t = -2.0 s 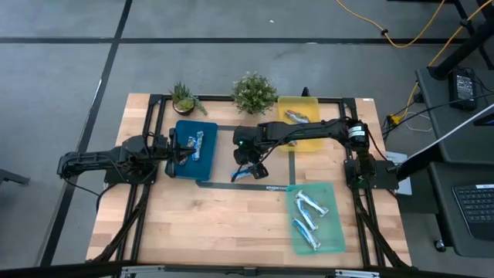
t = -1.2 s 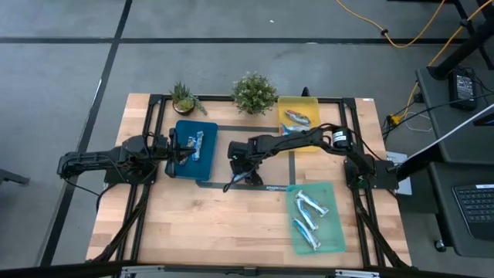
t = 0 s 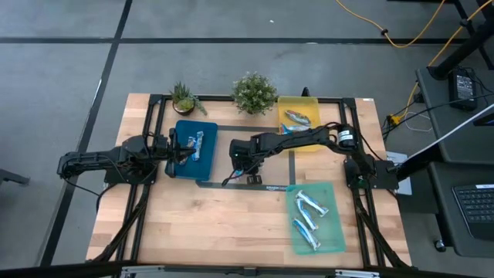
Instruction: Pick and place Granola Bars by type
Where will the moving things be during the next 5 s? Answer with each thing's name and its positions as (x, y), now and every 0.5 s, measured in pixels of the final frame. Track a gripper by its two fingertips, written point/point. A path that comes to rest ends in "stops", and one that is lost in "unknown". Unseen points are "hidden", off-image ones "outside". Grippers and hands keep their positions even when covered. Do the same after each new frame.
blue-wrapped granola bar: (244, 172) (246, 160) (257, 148) (274, 137) (289, 127) (305, 117) (310, 119) (307, 130) (305, 137) stops
robot's right gripper: (244, 172)/(244, 170) (244, 158)/(244, 156) (257, 153)/(257, 151) (269, 137)/(269, 135) (282, 125)/(282, 124) (299, 112)/(300, 110) (311, 116)/(312, 115) (307, 132)/(308, 130) (301, 138)/(302, 137) stops

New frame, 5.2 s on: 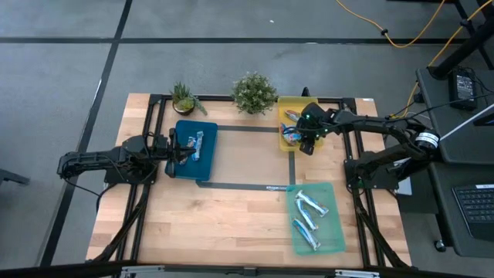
robot's right gripper: (299, 142)/(301, 136) (292, 135)/(294, 129) (319, 166)/(319, 166) (322, 160)/(322, 160) (319, 156)/(319, 156) (309, 155)/(309, 155) stops

